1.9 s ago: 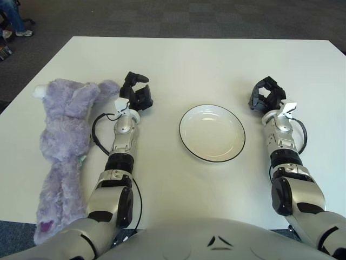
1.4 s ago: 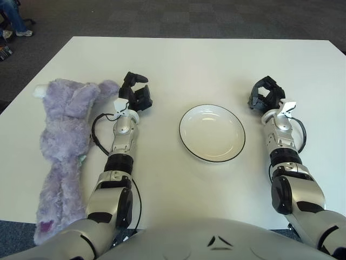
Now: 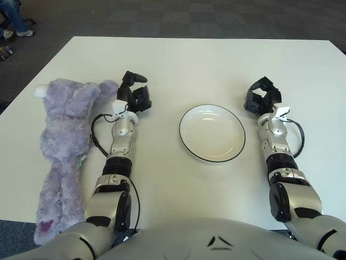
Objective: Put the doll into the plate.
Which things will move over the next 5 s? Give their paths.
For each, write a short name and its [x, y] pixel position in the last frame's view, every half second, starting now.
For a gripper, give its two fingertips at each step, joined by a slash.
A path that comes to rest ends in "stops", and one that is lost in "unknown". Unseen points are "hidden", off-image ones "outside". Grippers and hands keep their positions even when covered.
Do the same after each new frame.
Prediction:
purple plush doll: [66, 149] [65, 149] [64, 149] [61, 150] [57, 151] stops
left gripper: [146, 86]/[147, 81] [145, 88]/[146, 80] [144, 90]/[144, 79] [142, 93]/[141, 79] [139, 97]/[138, 79] [139, 101]/[137, 81] [138, 101]/[135, 81] [135, 98]/[131, 79] [132, 94]/[123, 72] [127, 90]/[113, 63] [123, 85]/[103, 53]

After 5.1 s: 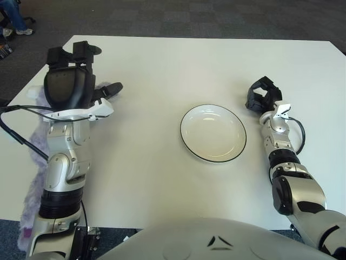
left gripper: [122, 84]/[101, 51] [111, 89]/[85, 53] [106, 93]/[79, 55] [107, 103]/[81, 61] [93, 111]/[87, 67] [95, 113]/[97, 70] [92, 110]/[93, 64] [94, 107]/[82, 59] [93, 107]/[81, 71] [93, 106]/[80, 75] [92, 105]/[79, 77]

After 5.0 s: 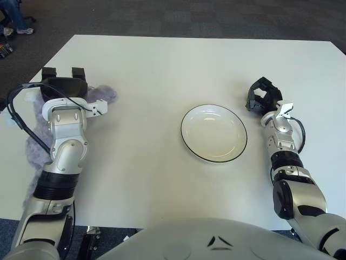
purple plush doll: [53, 153] [55, 151] [58, 149] [63, 145] [67, 141] [67, 141] [70, 140] stops
left gripper: [92, 105]/[79, 77] [98, 102]/[86, 78] [104, 99]/[93, 79] [112, 95]/[103, 80] [119, 93]/[114, 80] [134, 89]/[129, 77] [148, 85]/[144, 73] [147, 85]/[144, 71] [146, 84]/[144, 70] [129, 86]/[118, 64] [111, 87]/[91, 58]

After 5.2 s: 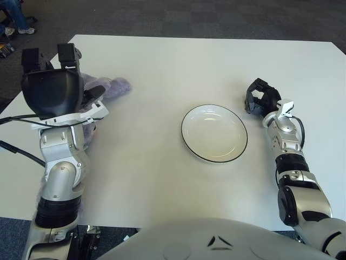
purple plush doll: [72, 140] [72, 140] [71, 140] [71, 141] [71, 144] [72, 145] [74, 146] [74, 144] [75, 142] [79, 138] [90, 130]
left gripper: [104, 88]/[81, 56] [103, 91]/[77, 55] [105, 98]/[79, 58] [104, 100]/[83, 63] [102, 102]/[88, 68] [100, 102]/[91, 75] [99, 101]/[92, 81] [103, 100]/[99, 83] [107, 99]/[106, 84] [114, 97]/[115, 84] [126, 93]/[126, 80]

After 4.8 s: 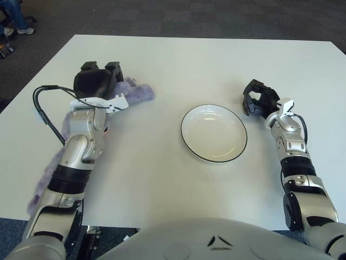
purple plush doll: [84, 134] [99, 124] [109, 116] [119, 106] [130, 95] [142, 90] [153, 93] [165, 103] [173, 113] [177, 123] [180, 130]
left gripper: [121, 95]/[122, 82] [135, 90]/[132, 76] [144, 88]/[142, 72] [151, 82]/[150, 64] [160, 76]/[160, 57] [168, 73]/[170, 53] [177, 79]/[181, 59] [186, 94]/[195, 75] [192, 109]/[203, 90] [194, 123]/[207, 105] [205, 137]/[217, 117]

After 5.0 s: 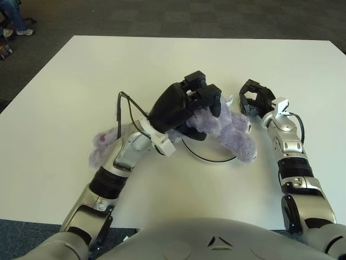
purple plush doll: [180, 130] [183, 131] [191, 132] [195, 129] [195, 128] [196, 126] [195, 127] [195, 128] [196, 128] [196, 125] [195, 122]
white plate with dark rim: [213, 133] [215, 133] [223, 134] [228, 133] [228, 133] [229, 133] [229, 133] [230, 133] [232, 132] stops
left gripper: [205, 137]/[217, 117] [212, 136]/[224, 116] [225, 139]/[236, 115] [228, 130]/[238, 108] [228, 127]/[237, 104] [228, 125]/[236, 100] [227, 125]/[236, 103] [227, 125]/[236, 105] [228, 126]/[238, 106] [228, 121]/[235, 99] [226, 118]/[232, 91]
right gripper: [245, 102]/[245, 114] [245, 103]/[245, 115] [246, 103]/[247, 115] [247, 105]/[247, 115] [246, 104]/[246, 115] [245, 104]/[245, 114] [245, 103]/[245, 113] [246, 103]/[248, 114] [256, 102]/[256, 114] [266, 96]/[265, 107] [269, 93]/[269, 105]

